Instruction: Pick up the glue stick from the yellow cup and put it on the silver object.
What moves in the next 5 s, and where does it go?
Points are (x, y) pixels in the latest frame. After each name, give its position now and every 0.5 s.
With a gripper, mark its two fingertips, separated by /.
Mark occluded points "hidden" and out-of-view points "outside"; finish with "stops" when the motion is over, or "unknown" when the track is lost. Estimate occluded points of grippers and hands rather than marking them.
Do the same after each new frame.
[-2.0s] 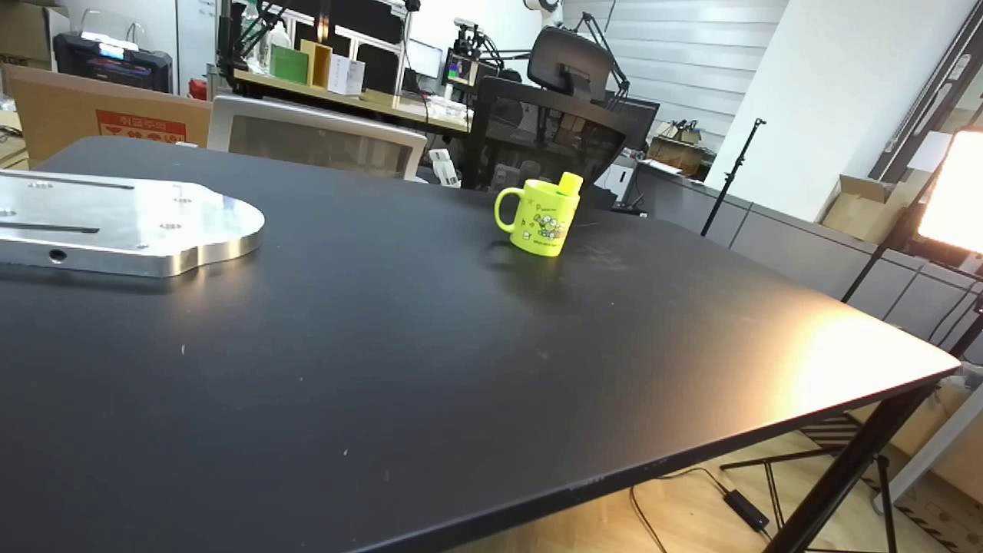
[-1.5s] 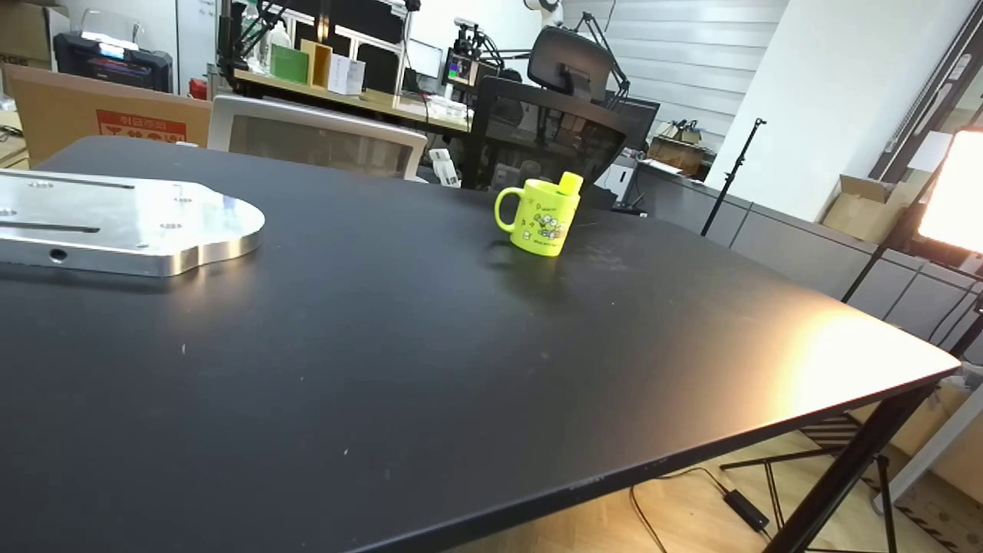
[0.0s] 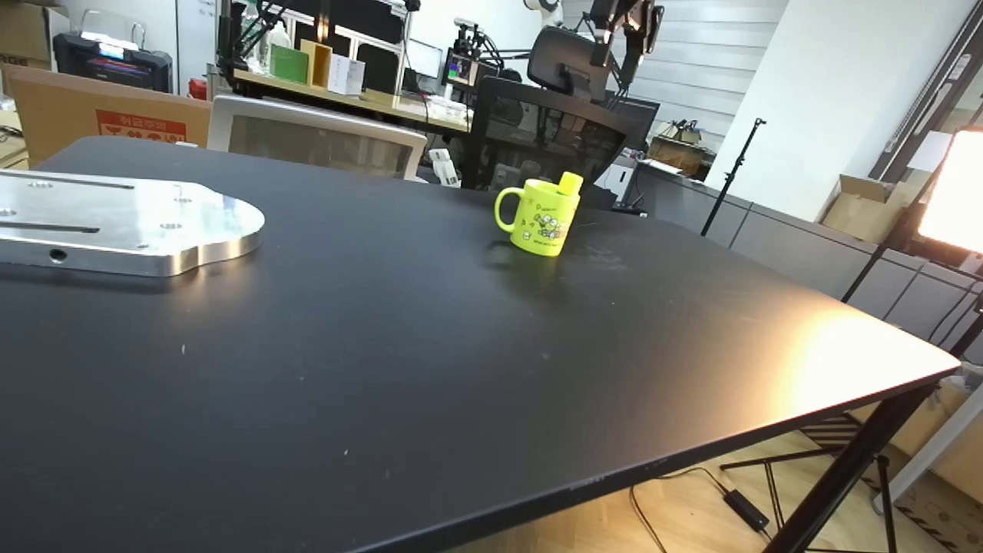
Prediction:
yellow and green glue stick: (558, 212) (558, 212) (558, 212) (558, 212) (558, 212) (558, 212) (565, 194) (578, 161) (594, 125) (627, 75) (617, 54)
gripper: (623, 81)/(597, 67) (613, 87)/(586, 74) (595, 125)/(569, 116) (600, 168)/(575, 164) (600, 180)/(576, 179) (591, 182)/(570, 181) (579, 189)/(570, 189) (574, 175)/(566, 174) (623, 96)/(617, 90) (664, 15)/(660, 6) (664, 16)/(661, 8)

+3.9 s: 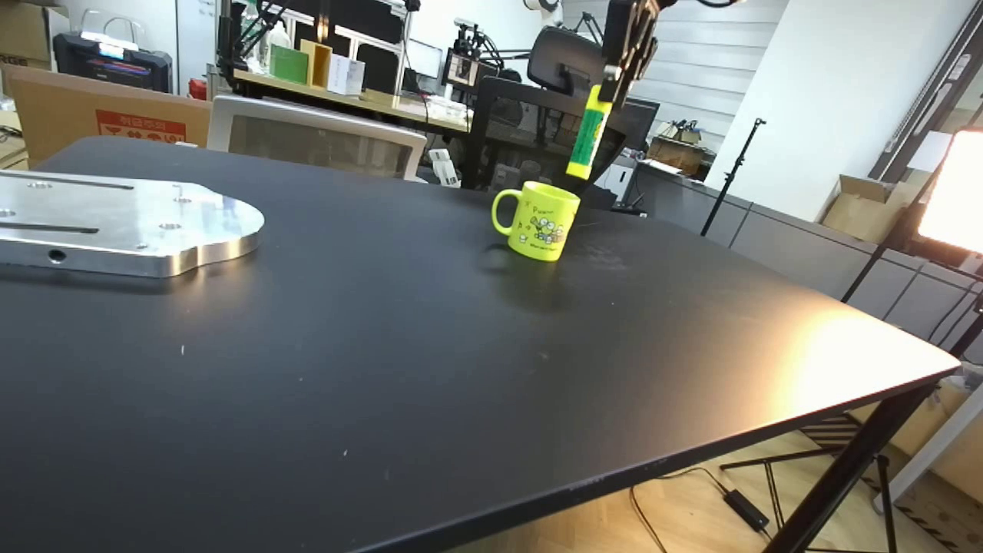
yellow and green glue stick: (590, 132) (622, 82) (623, 54) (576, 58) (477, 66) (403, 71) (409, 74) (361, 90) (260, 70) (219, 85) (222, 110)
gripper: (611, 109)/(604, 103) (664, 20)/(660, 12) (665, 16)/(661, 7) (607, 26)/(603, 19) (493, 41)/(490, 36) (416, 34)/(413, 32) (427, 40)/(424, 38) (378, 51)/(377, 53) (271, 23)/(271, 30) (235, 41)/(238, 51) (241, 76)/(248, 87)

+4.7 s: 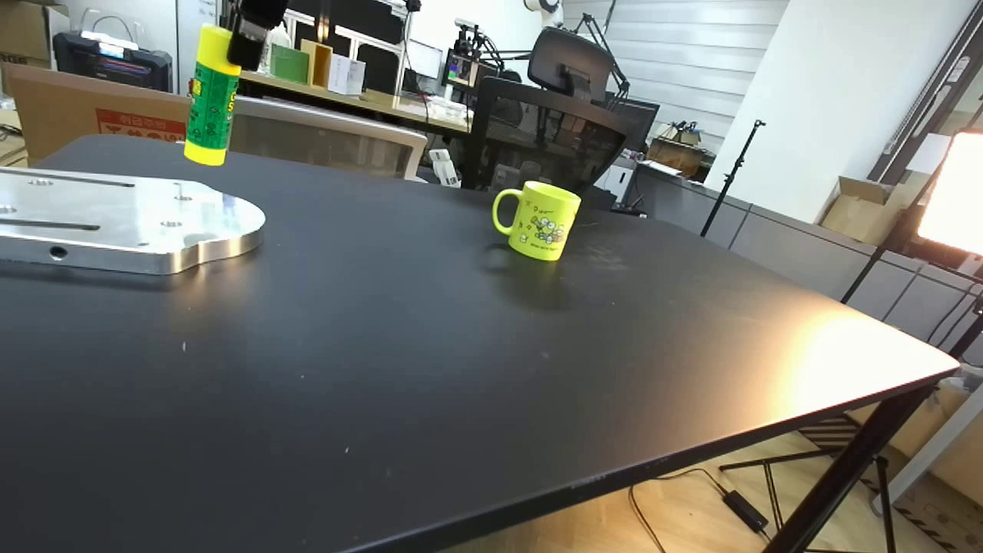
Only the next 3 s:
yellow and green glue stick: (214, 95) (226, 117) (238, 139) (249, 160) stops
gripper: (233, 52)/(238, 62) (248, 86)/(255, 97) (258, 103)/(267, 114) (262, 116)/(271, 127) (261, 119)/(270, 130) (252, 98)/(273, 124) (246, 68)/(271, 97)

